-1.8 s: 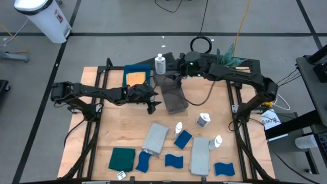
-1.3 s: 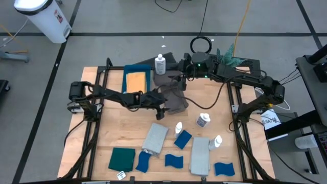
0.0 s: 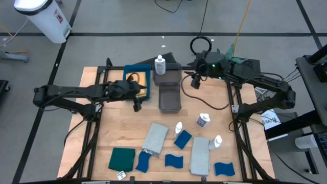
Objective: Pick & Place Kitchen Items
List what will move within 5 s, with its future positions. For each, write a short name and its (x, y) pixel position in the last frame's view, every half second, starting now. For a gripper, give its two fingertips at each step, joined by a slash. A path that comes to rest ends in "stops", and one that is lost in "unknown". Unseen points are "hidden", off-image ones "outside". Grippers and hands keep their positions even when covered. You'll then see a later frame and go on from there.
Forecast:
robot's left gripper: (146, 87)/(149, 97) (138, 89)/(142, 97) (139, 89)/(142, 98) (140, 91)/(142, 100) (139, 92)/(142, 100) (139, 92)/(142, 100) (139, 93)/(142, 101) (140, 101)/(141, 109) (127, 134)/(126, 142) (121, 143)/(120, 152) (119, 148)/(118, 155)
robot's right gripper: (187, 69)/(189, 63) (200, 73)/(203, 68) (205, 80)/(208, 76) (205, 86)/(208, 82) (207, 87)/(210, 83) (207, 90)/(209, 86) (207, 92)/(208, 90) stops

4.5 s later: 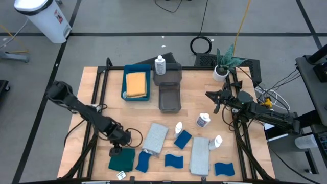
dark green folded cloth: (122, 159) (122, 161) (123, 163) (123, 163) (123, 163) (124, 158) (126, 152) (126, 152) (126, 152) (128, 148) (129, 131)
robot's left gripper: (121, 143)/(120, 152) (119, 148)/(118, 155) (123, 150)/(123, 152) (126, 146)/(126, 146) (124, 164)/(124, 164) (125, 155)/(125, 155) (130, 146)/(130, 149) (126, 137)/(126, 147) (124, 139)/(124, 146) (126, 139)/(126, 141) (127, 134)/(127, 134)

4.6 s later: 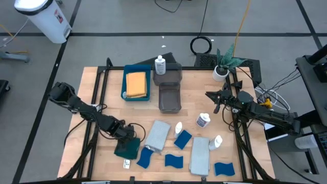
dark green folded cloth: (128, 148) (130, 127) (132, 106) (134, 86) (137, 78) (140, 71) (140, 71) (138, 74) (136, 75) stops
robot's left gripper: (127, 139)/(127, 139) (127, 132)/(127, 132) (130, 115)/(130, 115) (125, 86)/(125, 86) (133, 70)/(133, 70) (138, 73)/(139, 73) (141, 70)/(141, 70) (131, 77)/(132, 77) (128, 78)/(134, 78) (126, 69)/(134, 71) (124, 69)/(129, 74)

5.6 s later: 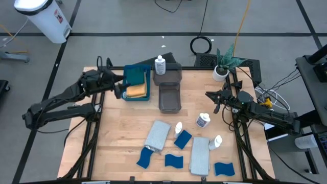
robot's left gripper: (127, 76)/(131, 83) (129, 84)/(132, 92) (129, 85)/(132, 92) (134, 93)/(136, 99) (145, 101)/(145, 110) (157, 113)/(155, 124) (174, 120)/(172, 131) (180, 123)/(178, 134) stops

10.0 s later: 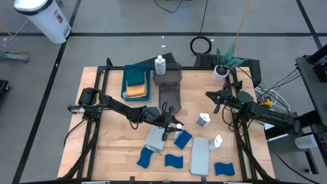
small white bottle: (178, 131) (178, 127) (175, 117) (170, 102) (166, 89) (163, 77) (160, 69) (160, 67) (161, 68) (162, 70) (163, 71)
robot's left gripper: (184, 125)/(183, 130) (184, 122)/(183, 127) (183, 115)/(182, 120) (176, 95)/(178, 99) (167, 78)/(170, 82) (163, 66)/(166, 69) (158, 57)/(162, 60) (159, 56)/(162, 58) (161, 60)/(164, 62) (162, 62)/(165, 64) (165, 64)/(167, 66)

